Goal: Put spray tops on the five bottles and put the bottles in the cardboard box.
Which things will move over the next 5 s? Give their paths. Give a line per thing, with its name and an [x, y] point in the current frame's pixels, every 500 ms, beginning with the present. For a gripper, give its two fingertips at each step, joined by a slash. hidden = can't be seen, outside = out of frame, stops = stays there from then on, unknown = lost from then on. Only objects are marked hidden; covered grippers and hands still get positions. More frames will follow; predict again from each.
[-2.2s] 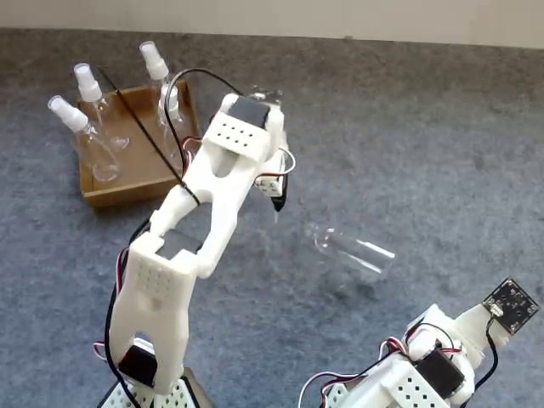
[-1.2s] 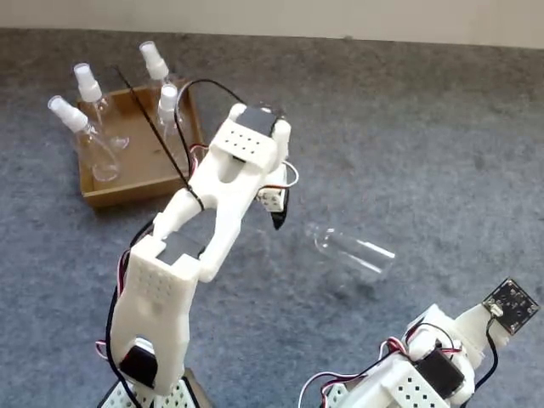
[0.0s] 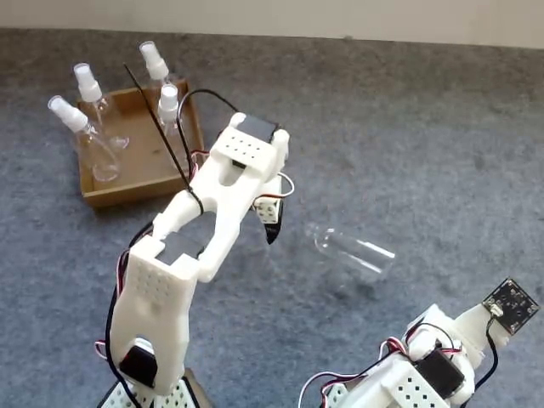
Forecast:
left gripper: [233, 229]/[270, 245] [233, 229]/[270, 245] [233, 229]/[270, 245] [258, 235]/[354, 242] [291, 216]/[395, 202] [299, 218]/[400, 202] [306, 223]/[398, 210] [309, 226]/[376, 228] [309, 226]/[343, 236] [301, 221]/[337, 235] [295, 217]/[333, 231]

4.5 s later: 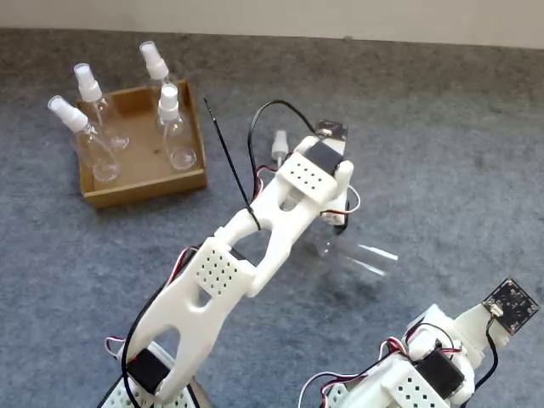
left gripper: [301, 221]/[337, 235] [295, 217]/[333, 231] [290, 214]/[328, 230] [288, 214]/[325, 231] [285, 214]/[321, 232] [283, 214]/[319, 233] [279, 214]/[316, 232] [278, 213]/[313, 231] [267, 202]/[290, 213] [264, 176]/[284, 182] [188, 266]/[206, 277]

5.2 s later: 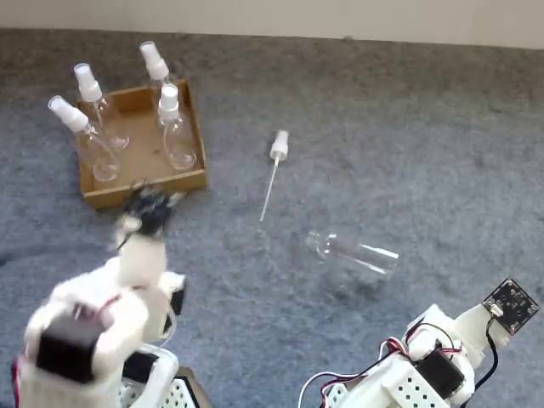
left gripper: [150, 314]/[167, 327] [147, 306]/[163, 314] [143, 297]/[159, 302] stops

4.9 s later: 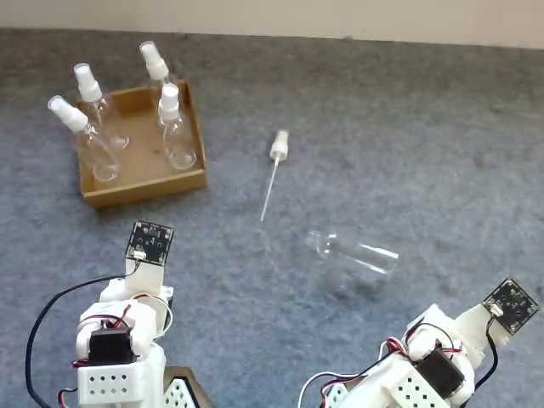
left gripper: [143, 294]/[158, 298] [143, 294]/[158, 298] [143, 294]/[158, 298] [142, 290]/[157, 294] [135, 269]/[151, 274] [131, 245]/[148, 254] [151, 246]/[173, 260] [172, 248]/[198, 266] [211, 244]/[258, 256] [262, 237]/[342, 235] [310, 242]/[399, 229]

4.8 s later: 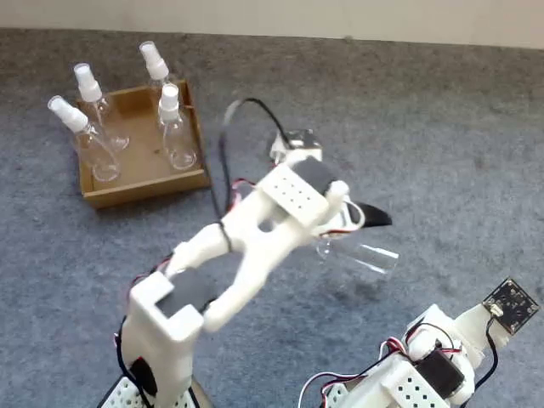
clear plastic bottle: [353, 252] [353, 252] [353, 252] [354, 249] [349, 251] [321, 248] [270, 230] [254, 227] [257, 232] stops
white spray top with tube: [274, 173] [274, 173] [274, 173] [274, 173] [274, 173] [274, 173] hidden hidden hidden hidden [263, 168]
left gripper: [293, 233]/[392, 222] [318, 247]/[403, 230] [330, 255]/[410, 233] [331, 254]/[404, 235] [327, 252]/[380, 241] [301, 241]/[340, 241] [255, 222]/[293, 236] [236, 215]/[275, 243] [235, 217]/[276, 249] [233, 222]/[272, 251] [230, 232]/[273, 259]

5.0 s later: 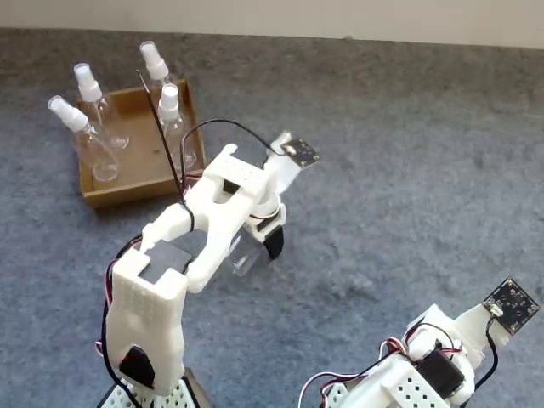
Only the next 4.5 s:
clear plastic bottle: [258, 234] [259, 231] [270, 218] [250, 221] [190, 218] [192, 220] [188, 229] [185, 231] [182, 229] [181, 228]
left gripper: [230, 232]/[273, 259] [235, 228]/[271, 254] [247, 210]/[283, 237] [224, 215]/[257, 247] [190, 199]/[230, 219] [187, 199]/[227, 219] [182, 205]/[228, 223] [177, 207]/[226, 223] [172, 205]/[221, 220] [171, 204]/[220, 218]
right gripper: [458, 330]/[465, 336] [458, 330]/[465, 336] [458, 330]/[465, 336] [457, 329]/[464, 335] [420, 261]/[429, 266] [382, 251]/[392, 251] [383, 244]/[396, 243] [363, 216]/[395, 220] [330, 173]/[390, 186] [300, 150]/[370, 164]

